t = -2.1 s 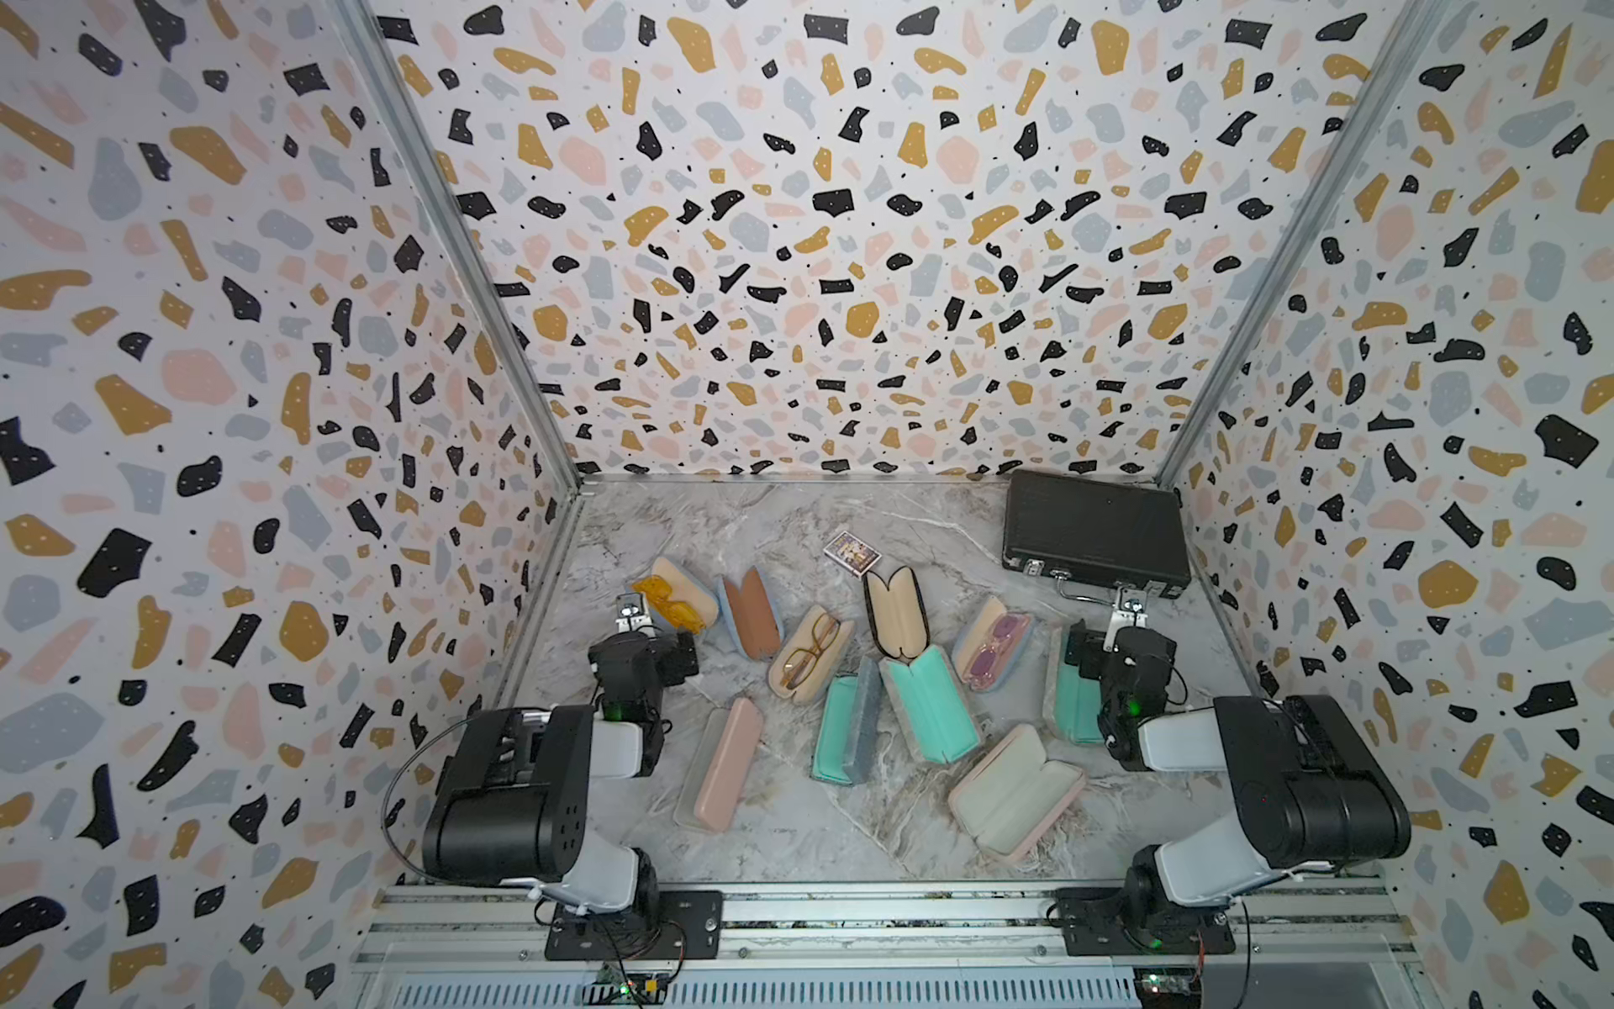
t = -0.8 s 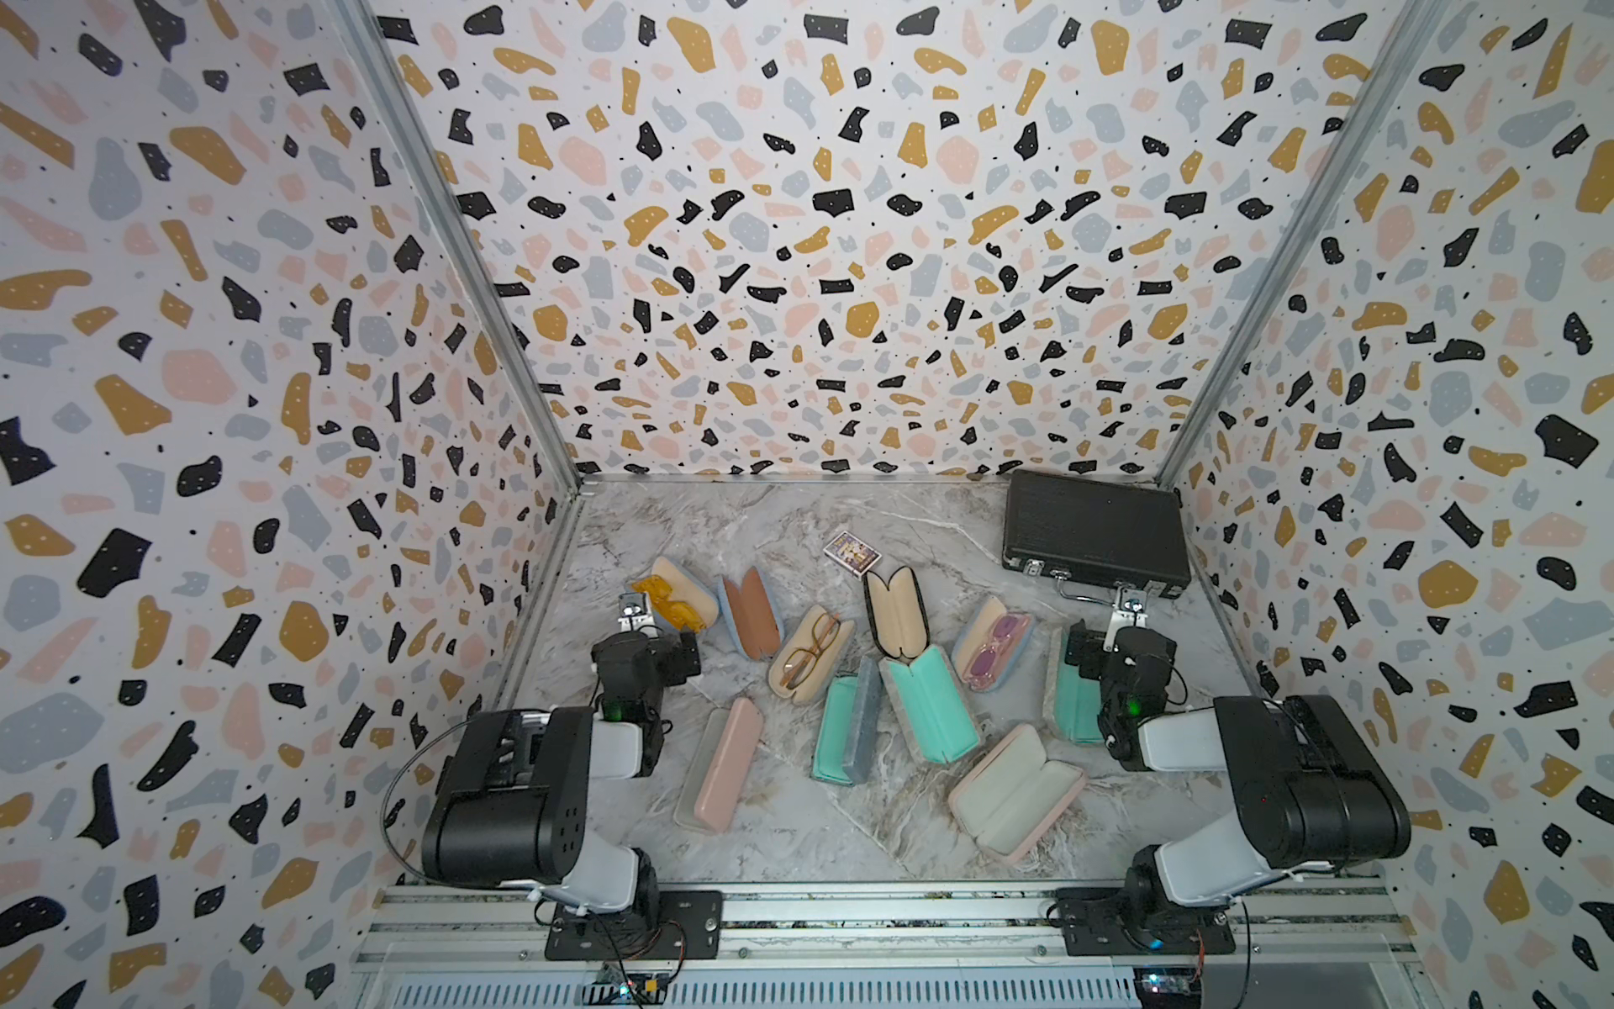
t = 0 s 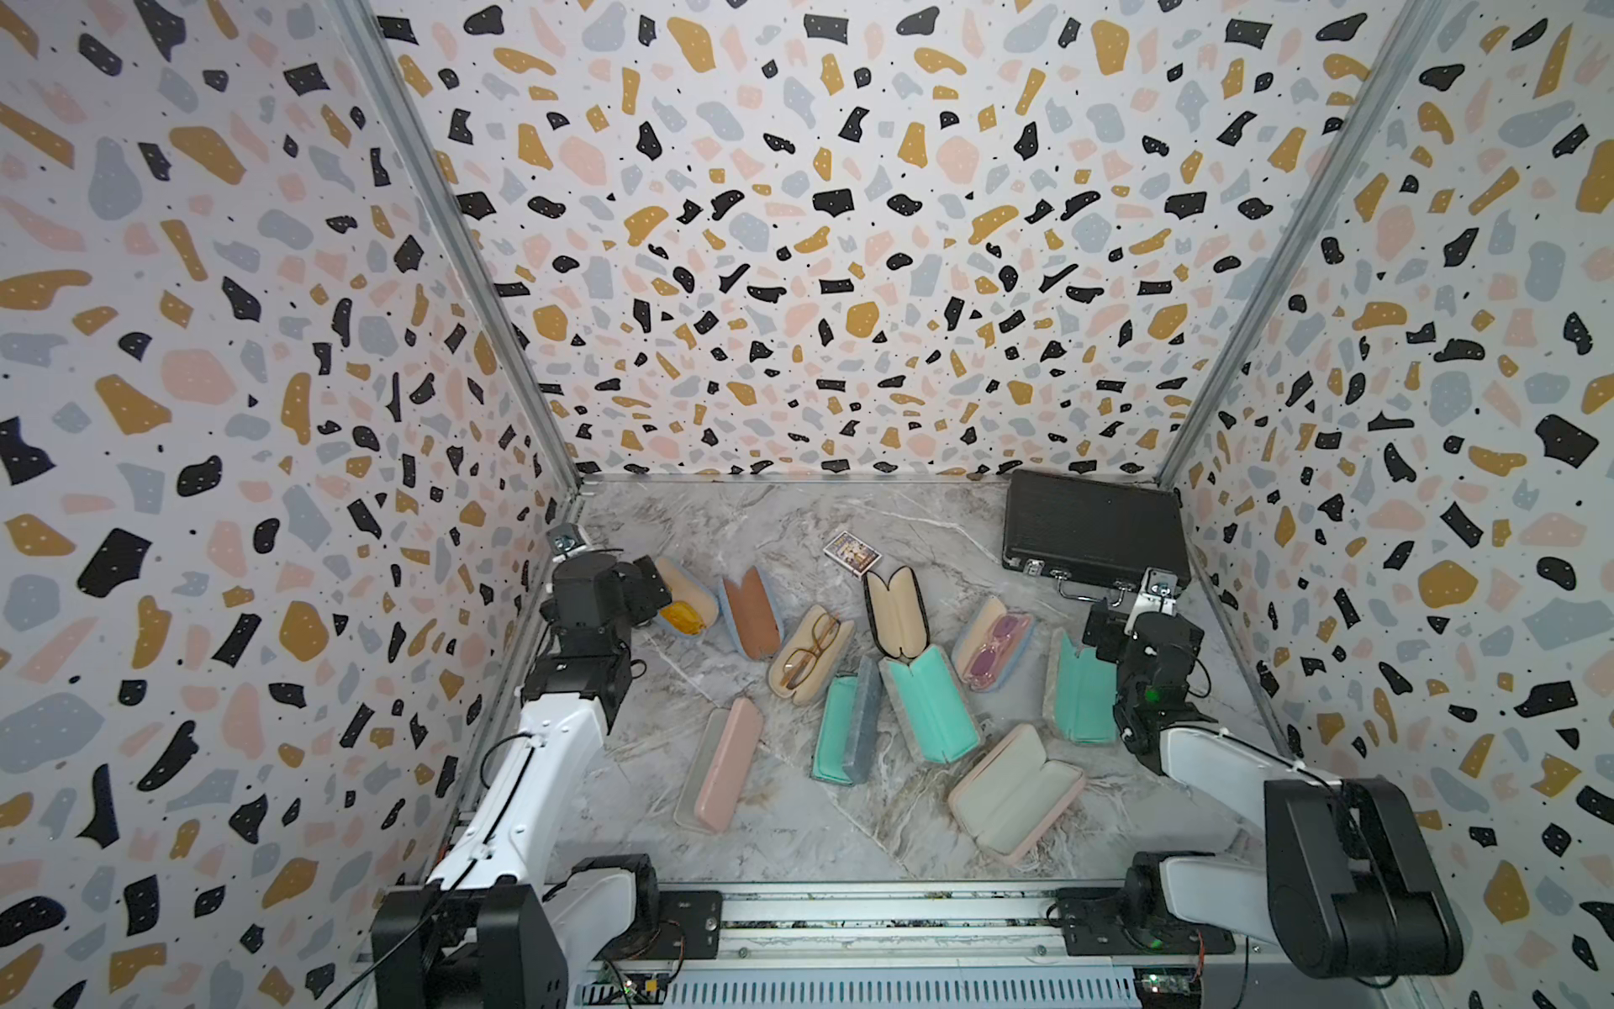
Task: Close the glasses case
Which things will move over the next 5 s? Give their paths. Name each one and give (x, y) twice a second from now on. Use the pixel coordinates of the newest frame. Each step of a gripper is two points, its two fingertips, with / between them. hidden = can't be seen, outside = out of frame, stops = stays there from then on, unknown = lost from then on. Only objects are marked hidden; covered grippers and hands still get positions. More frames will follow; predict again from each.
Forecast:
robot's left gripper: (576, 595)/(641, 565) (590, 618)/(640, 569) (626, 606)/(675, 567) (664, 605)/(711, 570) (764, 582)/(767, 581) (814, 592)/(815, 591) (841, 607)/(842, 607) stops
robot's right gripper: (1110, 603)/(1177, 619) (1164, 538)/(1236, 572) (1155, 568)/(1221, 610) (1096, 582)/(1152, 609) (1035, 595)/(1038, 595) (994, 586)/(994, 586) (976, 592)/(976, 592) (957, 594)/(957, 594) (953, 594)/(953, 594) stops

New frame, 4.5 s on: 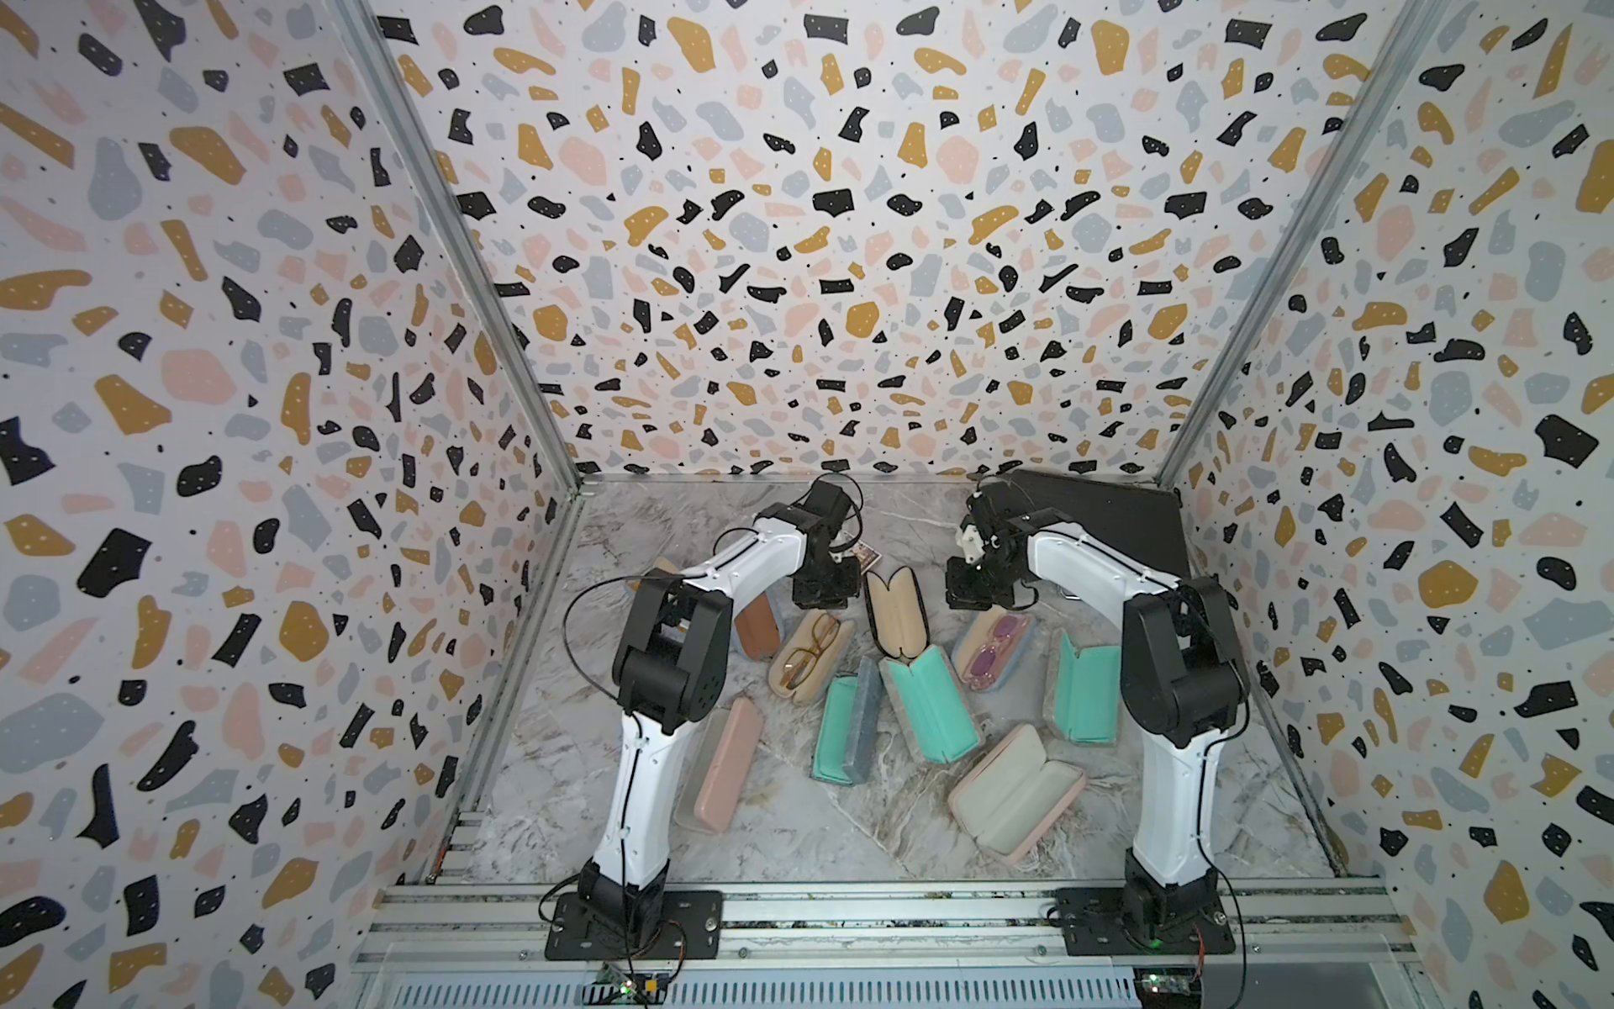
robot's right gripper: (951, 604)/(951, 604) (947, 603)/(947, 603) (938, 612)/(938, 612) (922, 614)/(922, 614) (921, 617)/(921, 617) (917, 618)/(917, 618) (913, 619)/(913, 619) (914, 619)/(914, 619) (917, 616)/(917, 616) stops

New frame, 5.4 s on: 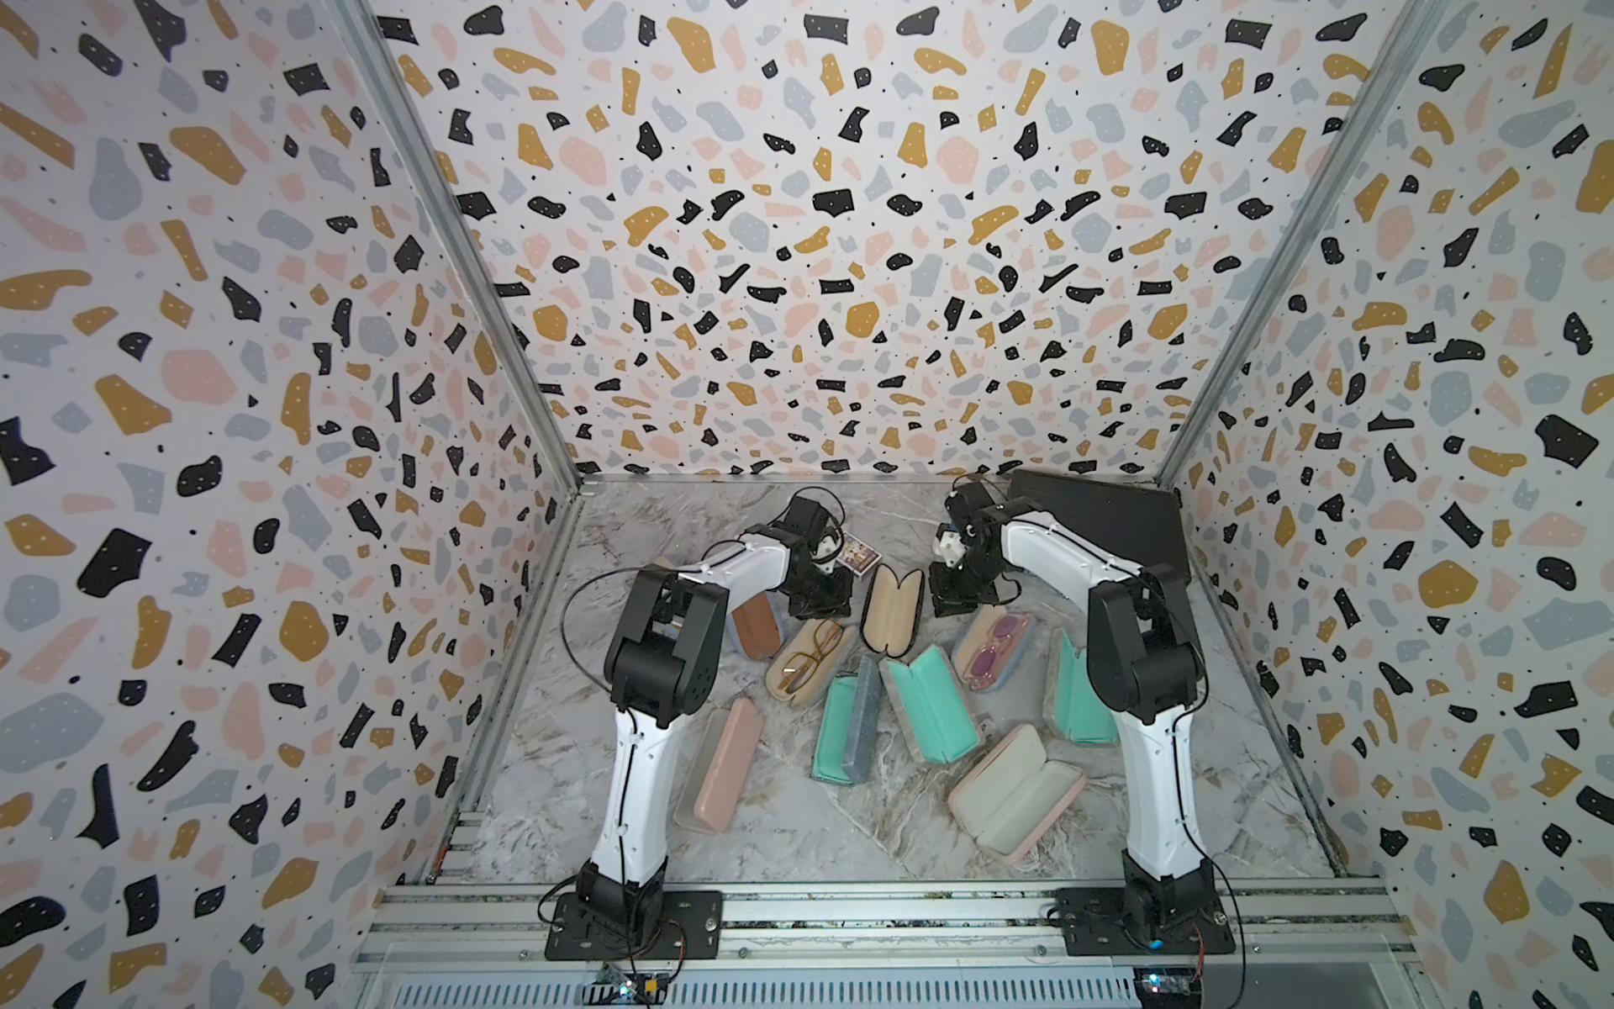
robot's right gripper: (935, 614)/(937, 614) (935, 603)/(935, 603) (932, 600)/(932, 600) (933, 607)/(933, 607) (923, 610)/(923, 610) (919, 611)/(919, 611) (916, 612)/(916, 612) (912, 604)/(912, 604) (910, 611)/(910, 611) stops

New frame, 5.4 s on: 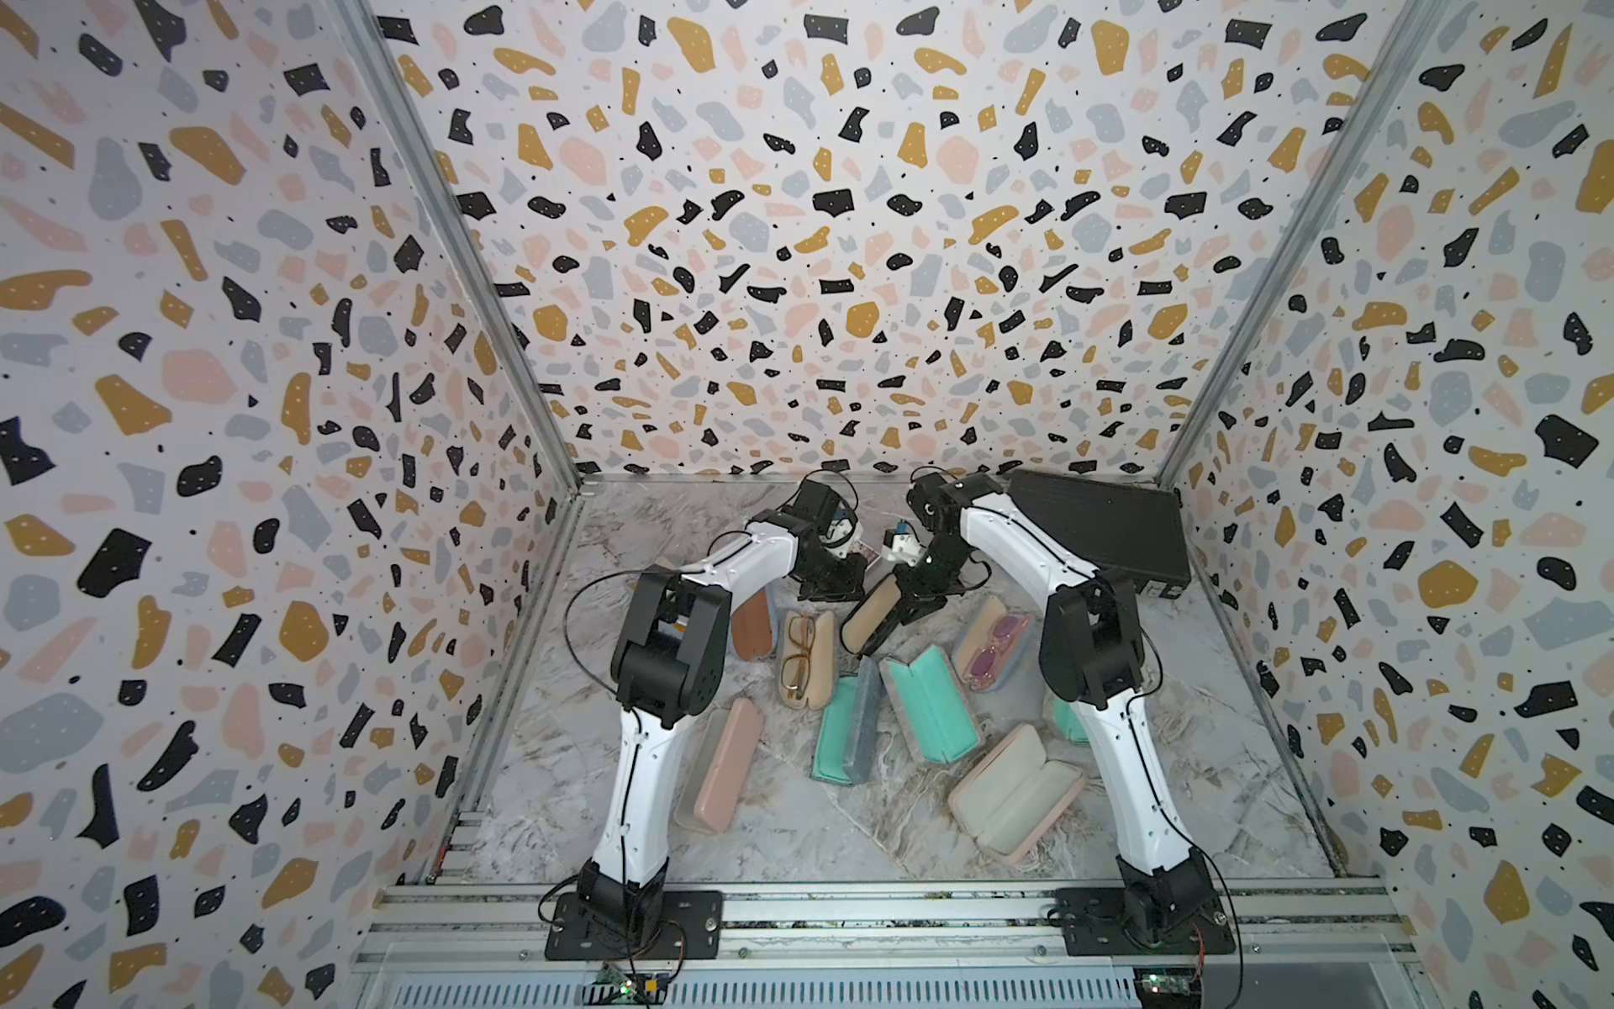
black glasses case with beige lining: (875, 613) (875, 618) (875, 618) (875, 618) (875, 618) (875, 618) (884, 621) (896, 614) (924, 591) (950, 580) (943, 580)
robot's left gripper: (867, 598)/(868, 598) (880, 601)/(880, 601) (875, 596)/(876, 596) (828, 540)/(845, 537) (712, 588)/(773, 568) (709, 620)/(769, 596) (721, 627)/(780, 605) stops
robot's right gripper: (900, 622)/(900, 622) (889, 622)/(889, 622) (895, 625)/(896, 624) (900, 578)/(933, 575) (884, 584)/(932, 593) (872, 591)/(918, 602) (875, 602)/(913, 613) (884, 603)/(902, 608) (929, 550)/(946, 558) (946, 560)/(965, 569) (947, 564)/(981, 575)

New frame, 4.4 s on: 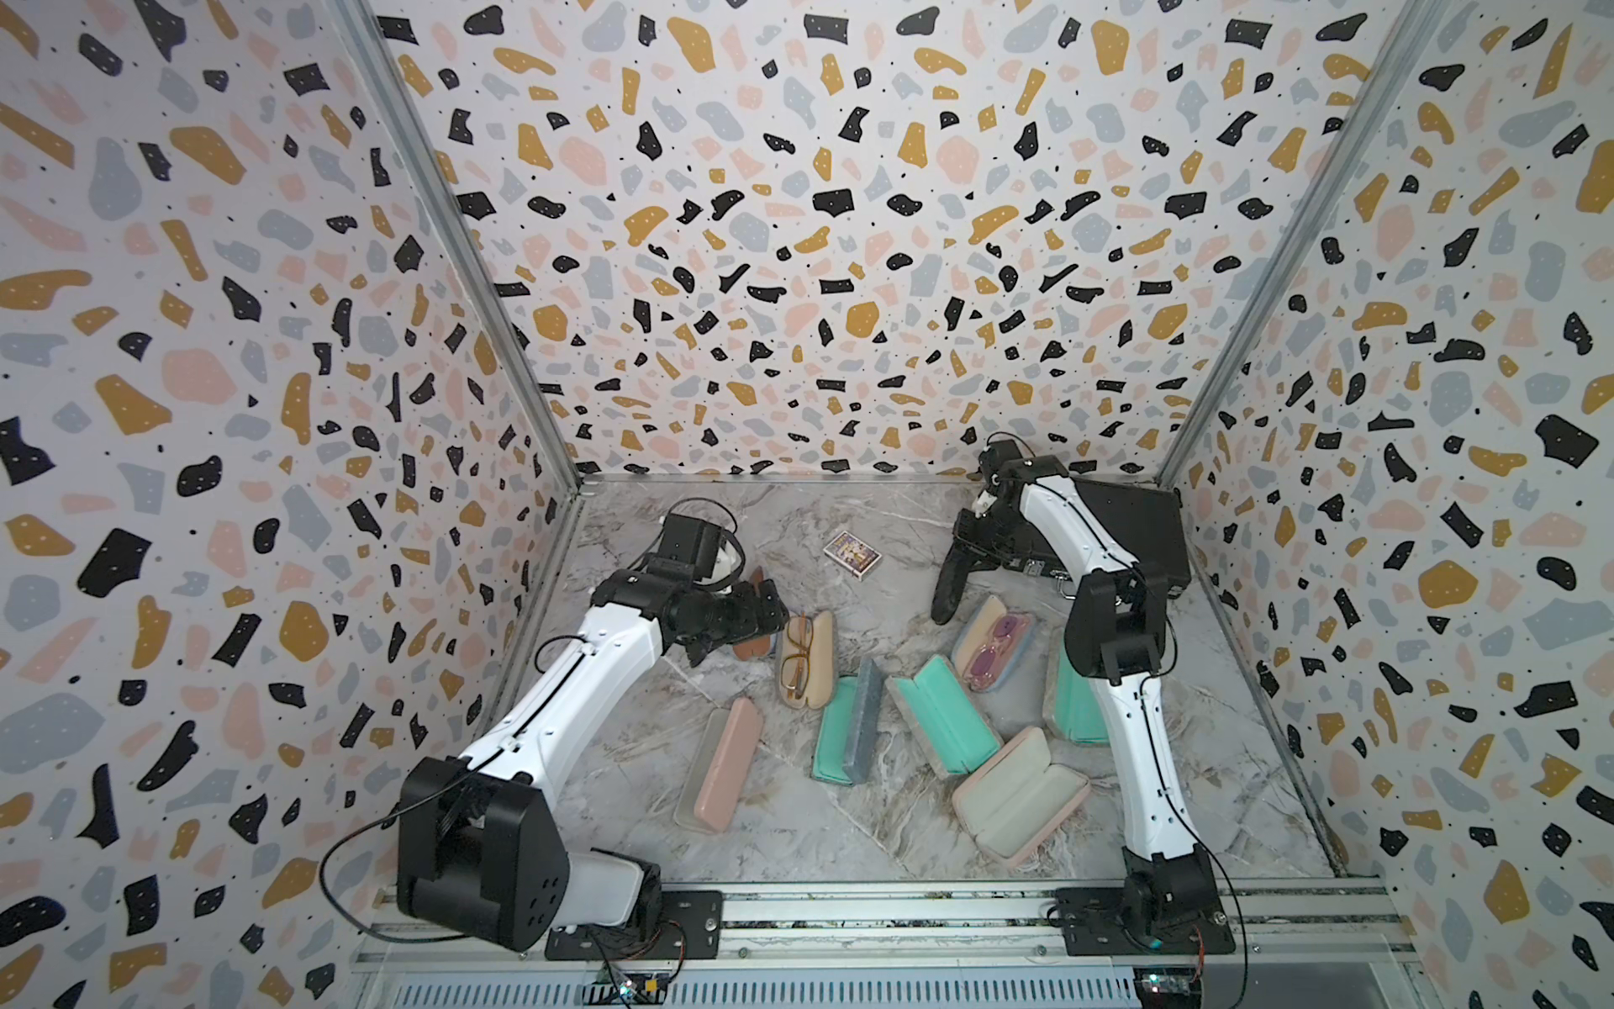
grey case with tan lining and glasses: (804, 658) (804, 658) (804, 658) (804, 658) (804, 658) (804, 658) (802, 658) (808, 652) (828, 634) (849, 617) (853, 613)
robot's left gripper: (729, 635)/(785, 615) (728, 631)/(785, 611) (719, 621)/(777, 601) (698, 627)/(759, 605) (694, 629)/(755, 607) (689, 632)/(749, 609) (687, 638)/(746, 614) (688, 641)/(747, 617) (693, 643)/(751, 618) (702, 643)/(758, 618) (713, 640)/(765, 615)
robot's right gripper: (947, 560)/(964, 568) (947, 566)/(979, 577) (896, 591)/(926, 592) (840, 650)/(862, 649) (826, 644)/(848, 643) (825, 653)/(841, 653) (821, 645)/(829, 645) (822, 642)/(829, 642) (843, 622)/(849, 623) (875, 604)/(881, 606) (871, 605)/(887, 609)

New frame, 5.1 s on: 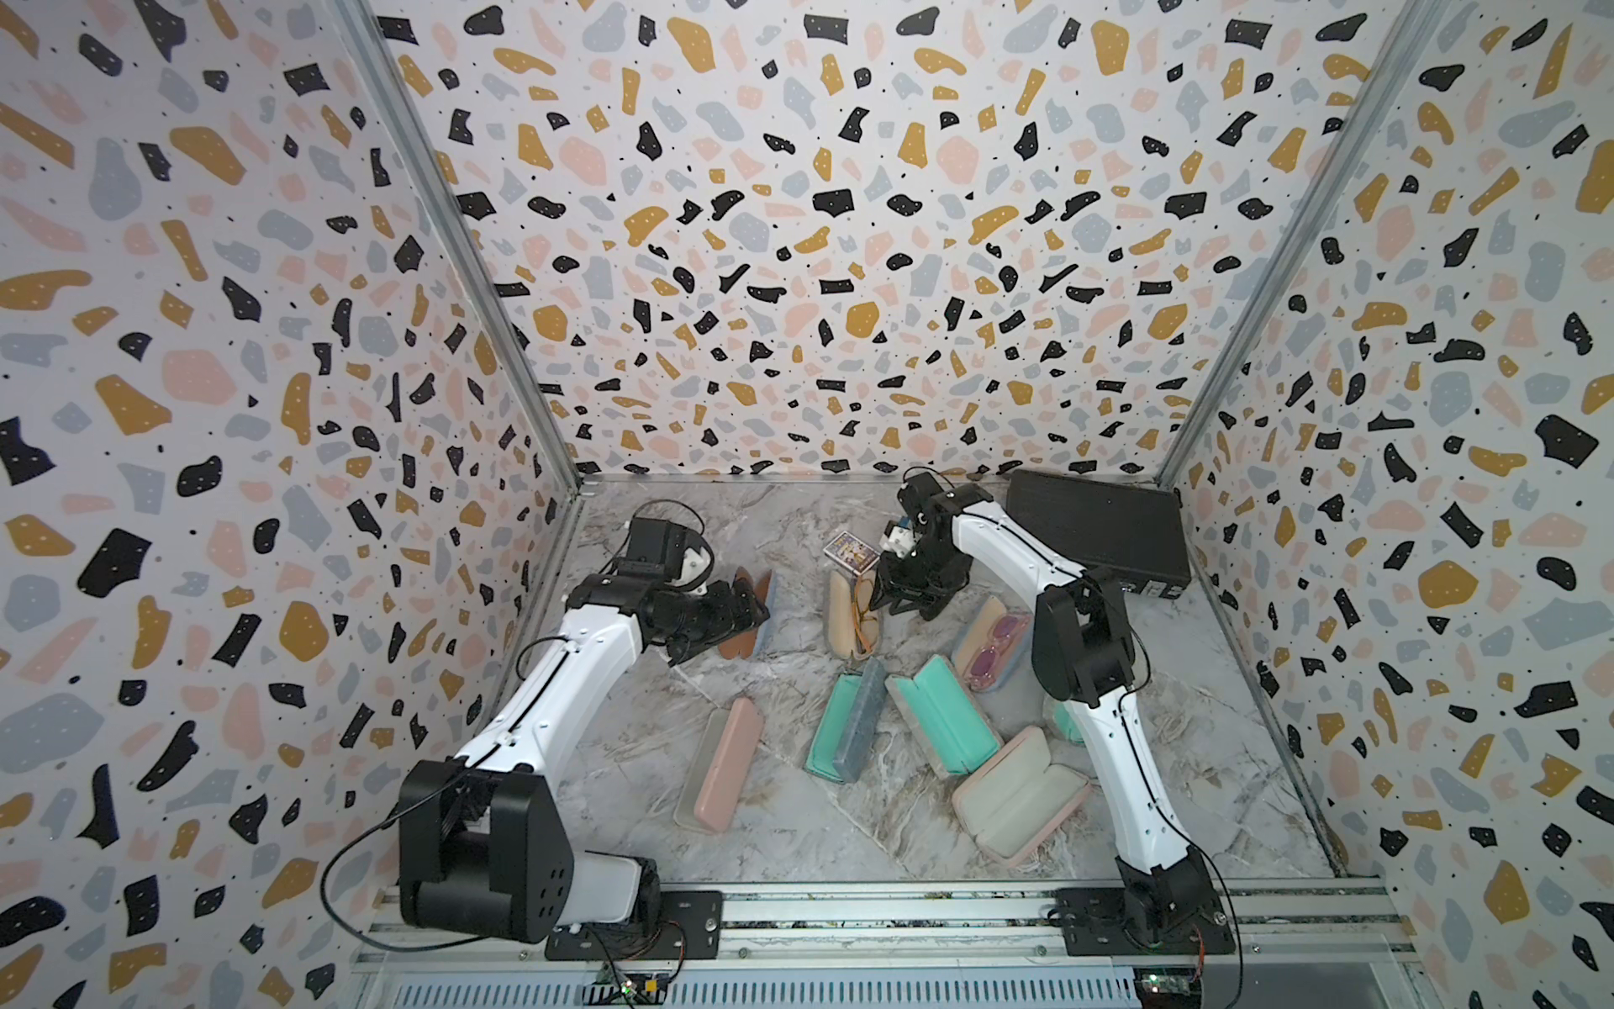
robot's left gripper: (716, 639)/(765, 614) (755, 605)/(765, 600) (792, 606)/(793, 606) (805, 611)/(806, 610) (816, 618)/(817, 618) (825, 624)/(826, 623) (826, 619)/(827, 619) (829, 623)/(830, 623) (843, 623)/(844, 623) (824, 603)/(825, 603) (733, 597)/(782, 582)
robot's right gripper: (870, 607)/(889, 611) (888, 569)/(903, 571) (921, 622)/(921, 622) (909, 626)/(909, 626) (894, 616)/(894, 616) (879, 623)/(879, 623) (877, 624)/(877, 624) (876, 629)/(876, 629) (864, 637)/(864, 637) (868, 629)/(876, 628) (857, 603)/(897, 604)

